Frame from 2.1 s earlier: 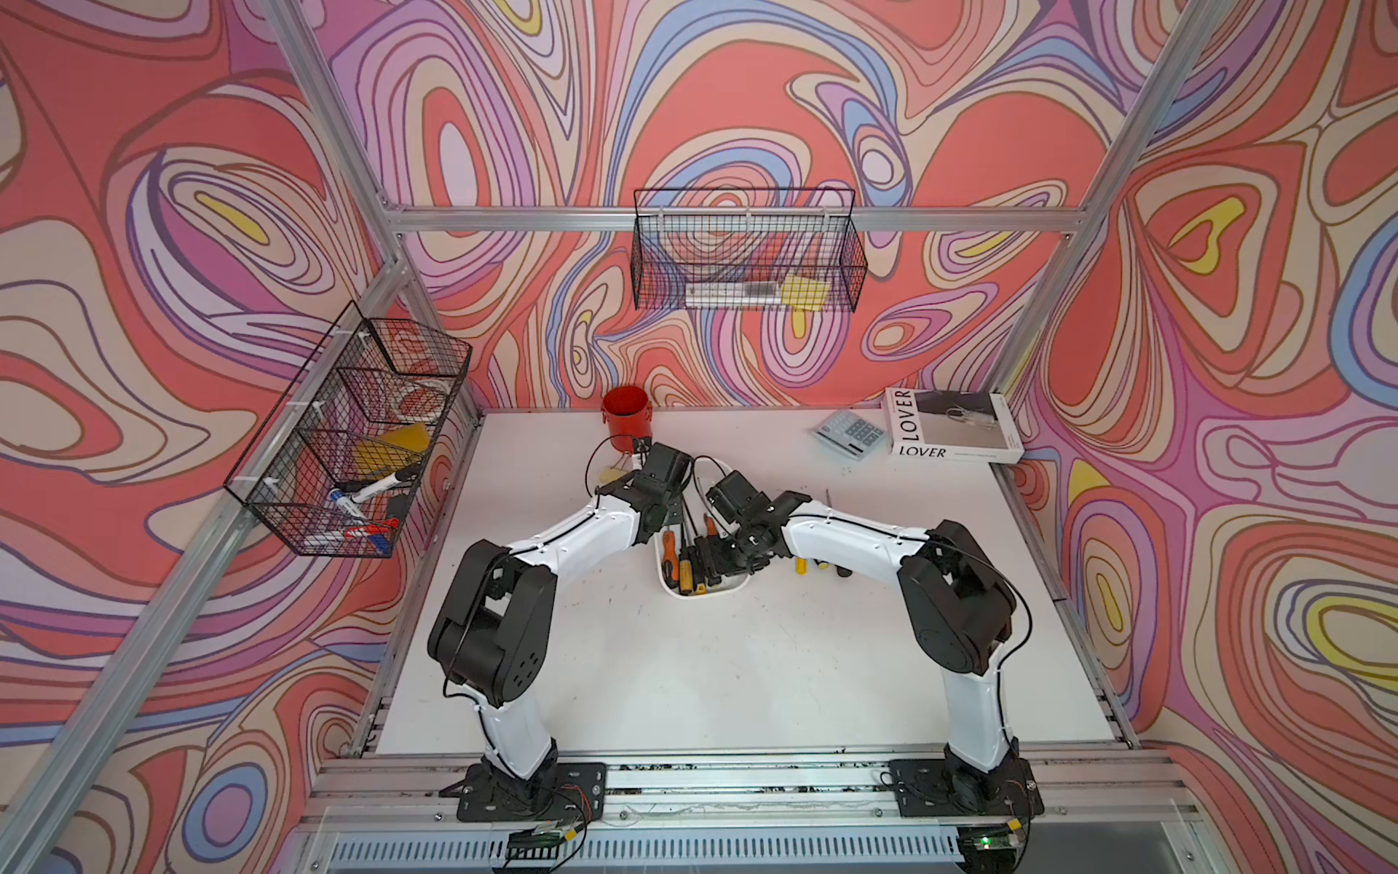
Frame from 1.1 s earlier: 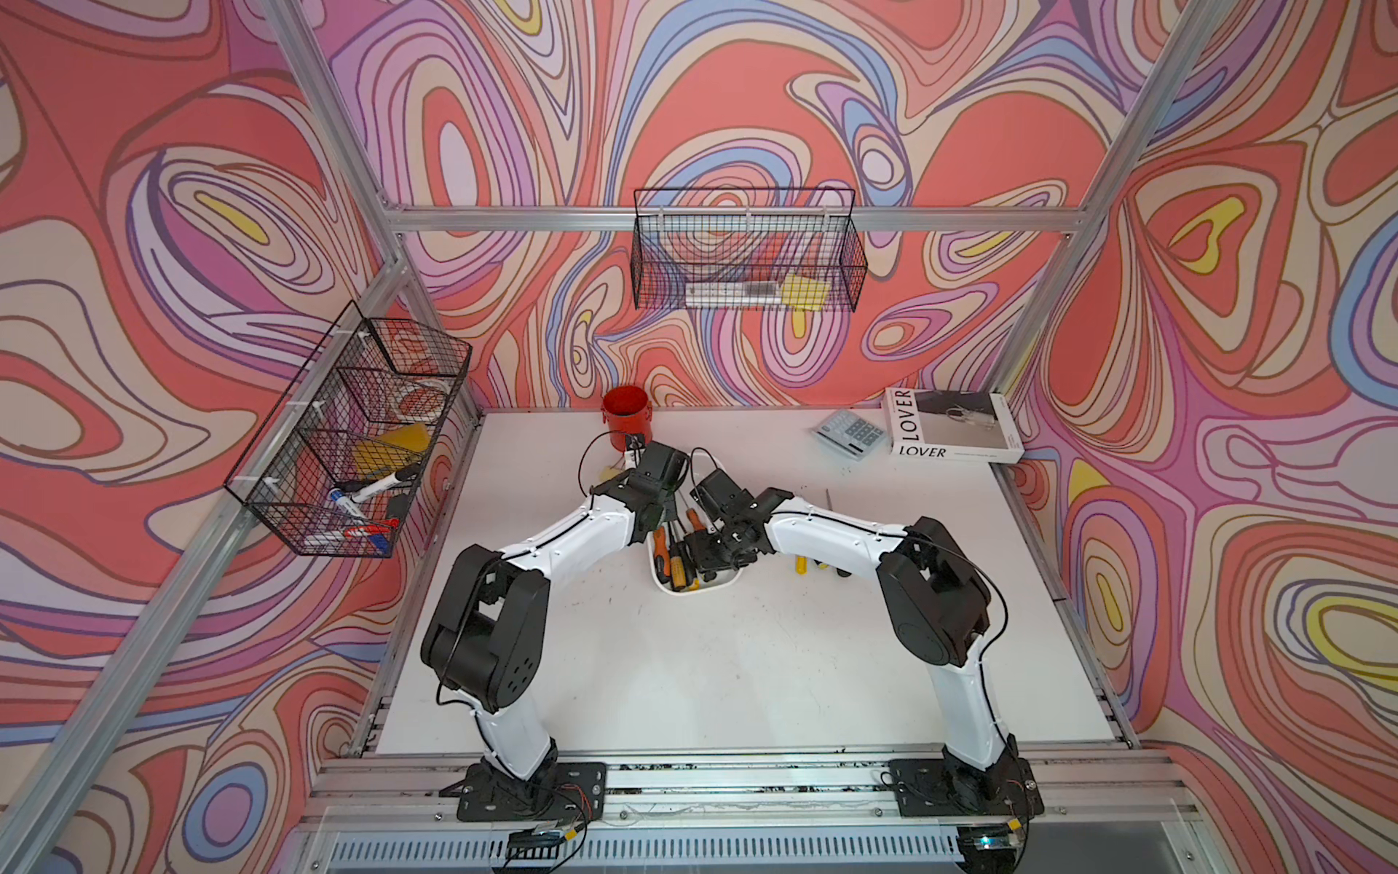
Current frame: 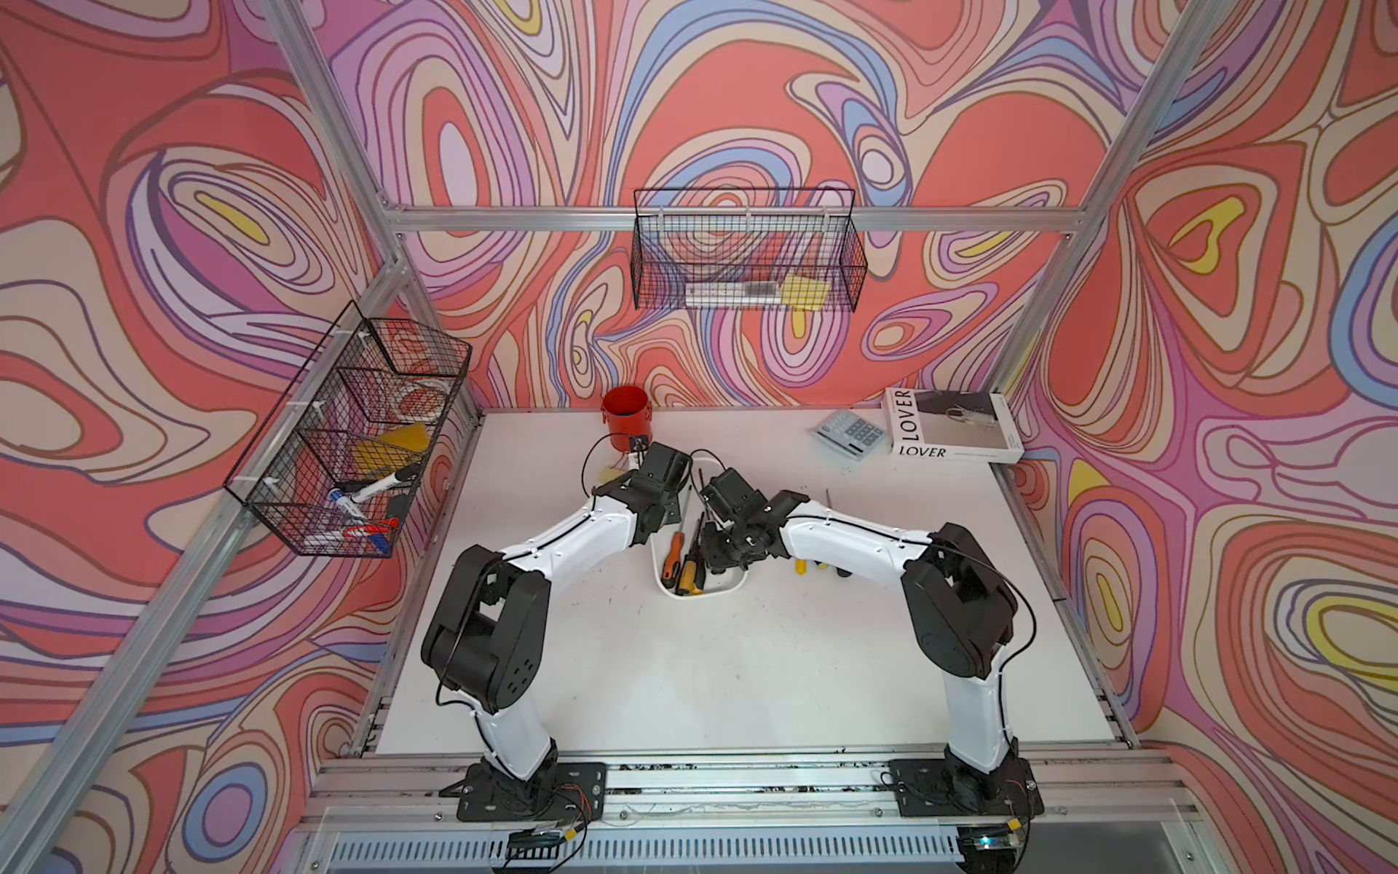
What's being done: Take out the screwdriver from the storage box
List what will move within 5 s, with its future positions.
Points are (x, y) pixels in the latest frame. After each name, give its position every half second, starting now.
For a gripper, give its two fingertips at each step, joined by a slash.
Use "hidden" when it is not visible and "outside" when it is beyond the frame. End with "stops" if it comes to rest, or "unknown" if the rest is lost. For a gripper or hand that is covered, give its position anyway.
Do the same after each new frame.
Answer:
long black screwdriver with yellow cap: (710, 540) (719, 531) hidden hidden hidden (859, 541) stops
robot's right gripper: (706, 556)/(719, 554) (716, 538)/(729, 536) (799, 496)/(813, 496) (860, 525)/(874, 526) (857, 560)/(871, 560) (853, 561)/(867, 561) (848, 559)/(861, 560) (845, 558)/(860, 559) (838, 554)/(861, 556) (839, 538)/(871, 541) (773, 497)/(811, 496)

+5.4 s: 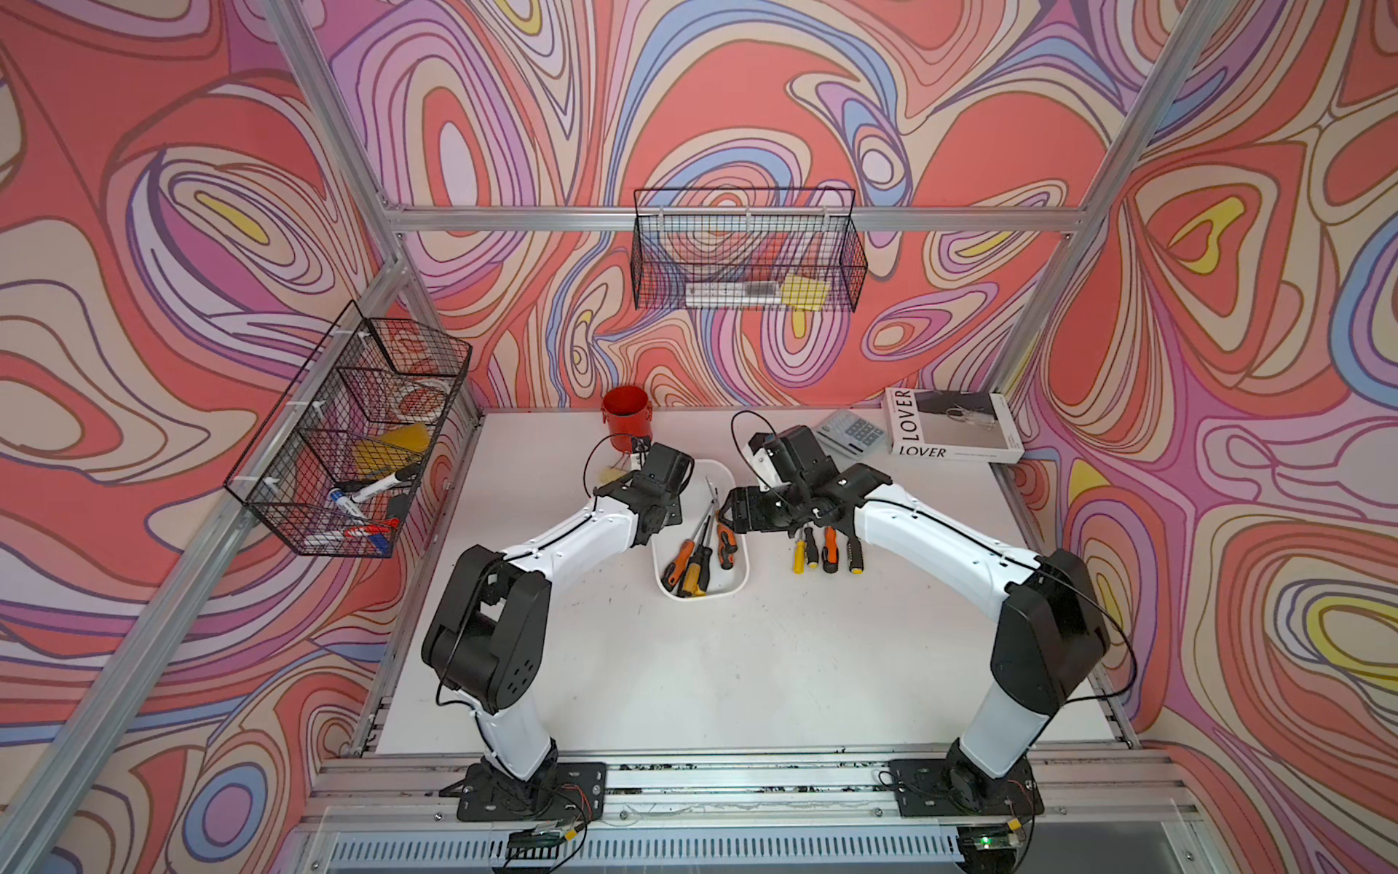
amber and black screwdriver: (695, 562) (695, 562) (692, 564) (695, 562) (699, 561) (706, 559) hidden hidden hidden (782, 523) (782, 540)
robot's right gripper: (719, 517)/(751, 516) (692, 558)/(721, 560) (684, 578)/(714, 582) (686, 571)/(702, 573) (682, 566)/(710, 571) (699, 571)/(710, 572) (707, 568)/(718, 569) (720, 546)/(731, 546) (767, 502)/(779, 503) (776, 537)/(787, 538) (776, 555)/(786, 556)

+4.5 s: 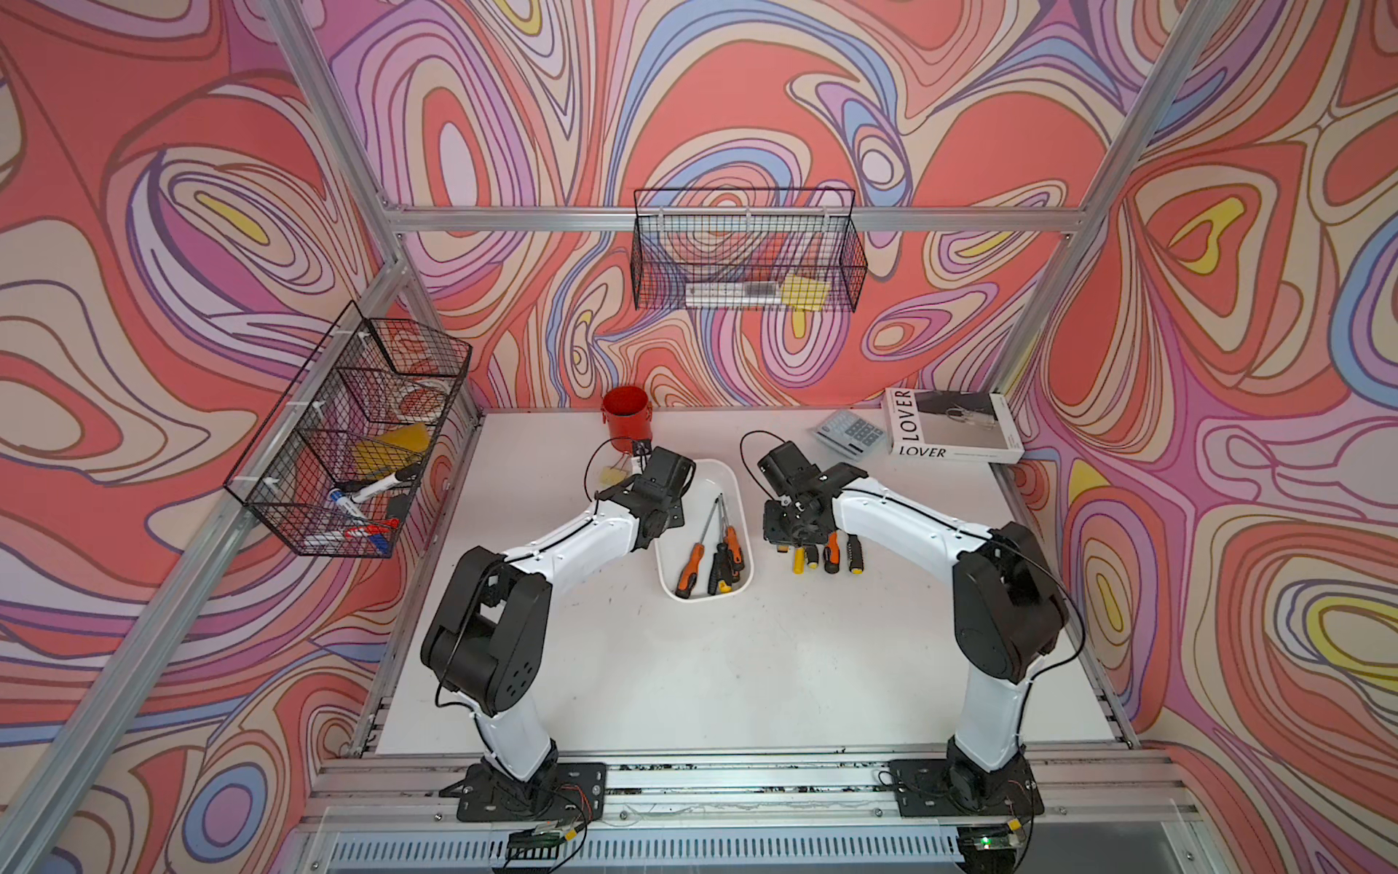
robot's right gripper: (777, 534)/(788, 535) (776, 555)/(786, 556) (774, 554)/(789, 555) (768, 552)/(795, 555) (766, 515)/(803, 520) (736, 512)/(777, 512) (706, 544)/(743, 541) (706, 574)/(739, 572) stops

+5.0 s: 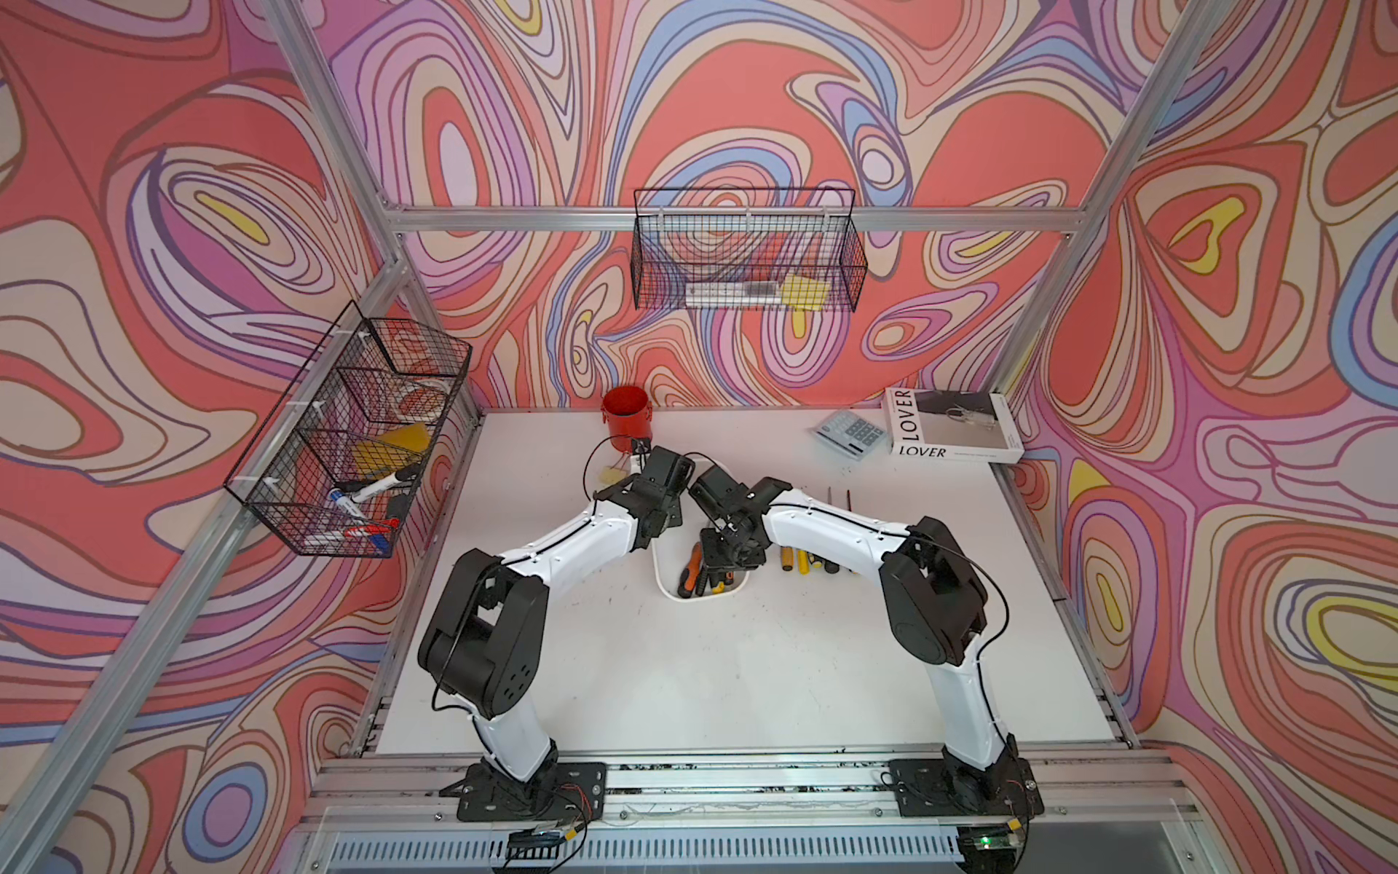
black screwdriver with orange cap: (721, 551) (723, 546) (727, 542) hidden hidden hidden (887, 538) stops
robot's right gripper: (708, 566)/(730, 565) (716, 555)/(731, 554) (721, 549)/(734, 549) (732, 530)/(746, 529) (811, 505)/(826, 506) (872, 528)/(887, 529) (879, 555)/(894, 557) (869, 559)/(882, 562) (868, 558)/(881, 561) (862, 557)/(887, 563) (861, 545)/(898, 555)

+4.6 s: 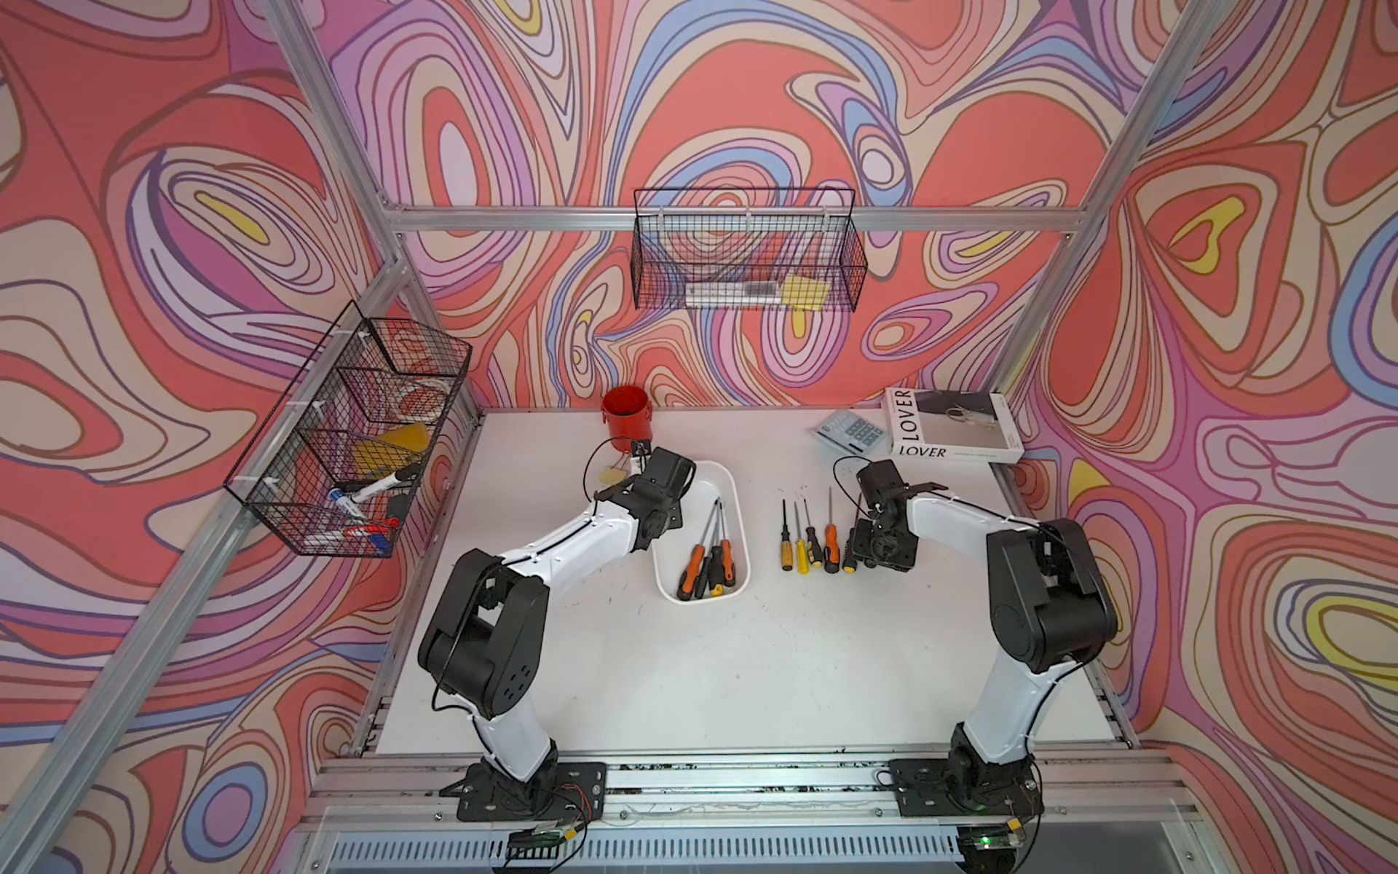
robot's right gripper: (861, 557)/(888, 564) (863, 526)/(902, 537) (790, 508)/(829, 512) (719, 539)/(753, 541) (696, 557)/(725, 561) (702, 571)/(732, 574) (697, 574)/(723, 579) (702, 574)/(727, 578) (710, 567)/(723, 569) (714, 565)/(726, 566) (715, 546)/(726, 547)

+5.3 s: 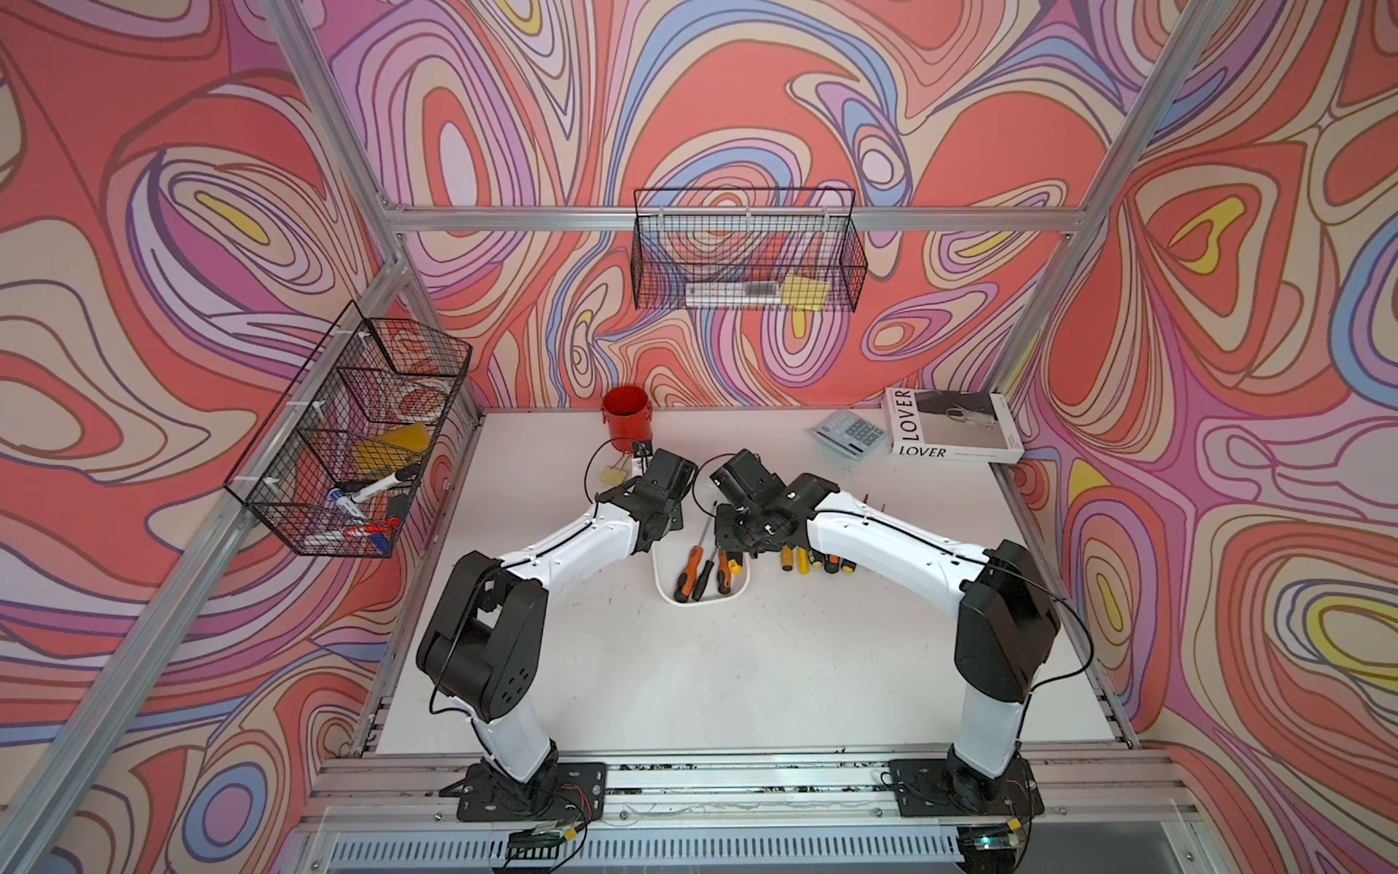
black screwdriver with yellow end: (734, 540) (769, 522) (765, 547) stops
robot's right gripper: (725, 534)/(736, 535) (762, 521)/(772, 522) (758, 552)/(769, 552) (757, 553)/(768, 553) (750, 550)/(776, 551) (743, 537)/(786, 538) (738, 493)/(781, 502) (696, 537)/(727, 545) (683, 556)/(710, 565) (680, 570)/(702, 578) (672, 565)/(694, 573)

